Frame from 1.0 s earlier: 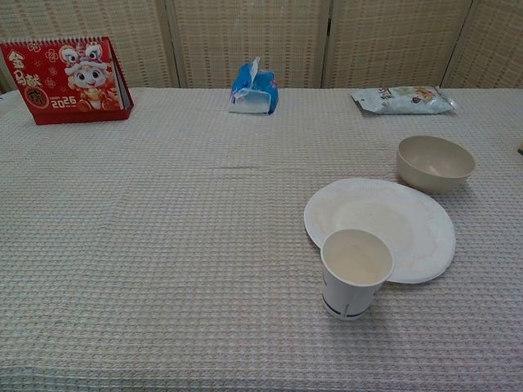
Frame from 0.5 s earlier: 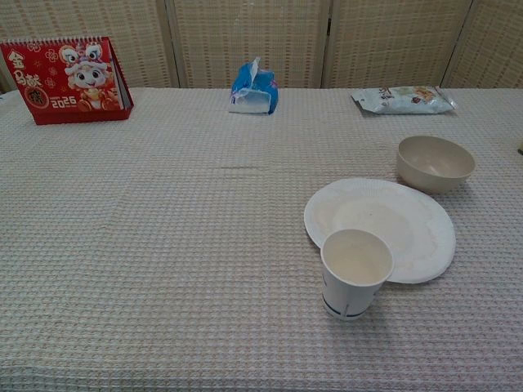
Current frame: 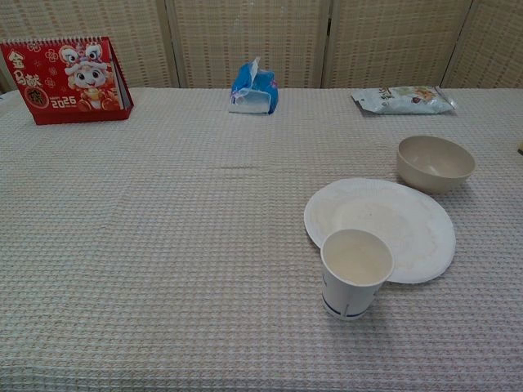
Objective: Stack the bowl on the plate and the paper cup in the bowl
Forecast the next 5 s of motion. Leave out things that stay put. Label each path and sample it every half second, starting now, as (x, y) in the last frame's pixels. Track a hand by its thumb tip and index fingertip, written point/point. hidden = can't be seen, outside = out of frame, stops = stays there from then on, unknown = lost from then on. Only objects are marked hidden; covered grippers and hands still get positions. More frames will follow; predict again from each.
beige bowl: (435, 164) (435, 164) (435, 164) (435, 164) (435, 164) (434, 158) (429, 156) (422, 171) (406, 196) (395, 205) (395, 204)
right robot hand: outside (495, 175)/(444, 101) (441, 170)/(411, 110) (435, 172)/(402, 118) (429, 181)/(397, 129) (426, 171)/(397, 132) (423, 170)/(390, 129) (419, 190)/(375, 143) (403, 218)/(359, 169) (398, 228)/(346, 162) (417, 218)/(351, 142)

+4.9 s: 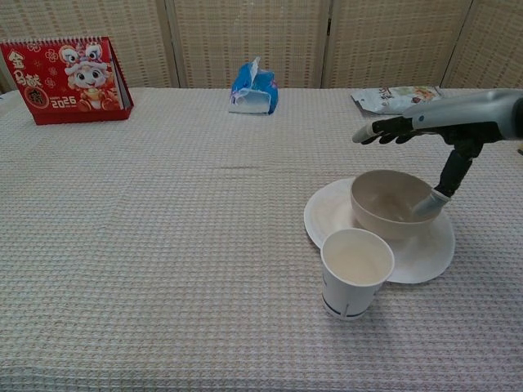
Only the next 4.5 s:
white paper cup: (355, 273) (355, 273) (355, 273) (355, 273) (353, 268) (374, 199) (405, 151) (423, 162) (411, 197) (405, 195)
right robot hand: (413, 212)/(354, 140) (433, 243)/(340, 152) (400, 277)/(311, 199) (381, 294)/(305, 230) (371, 286)/(318, 240) (392, 210)/(347, 173) (423, 158)/(381, 122) (440, 167)/(400, 138) (423, 203)/(391, 173) (470, 177)/(395, 100)

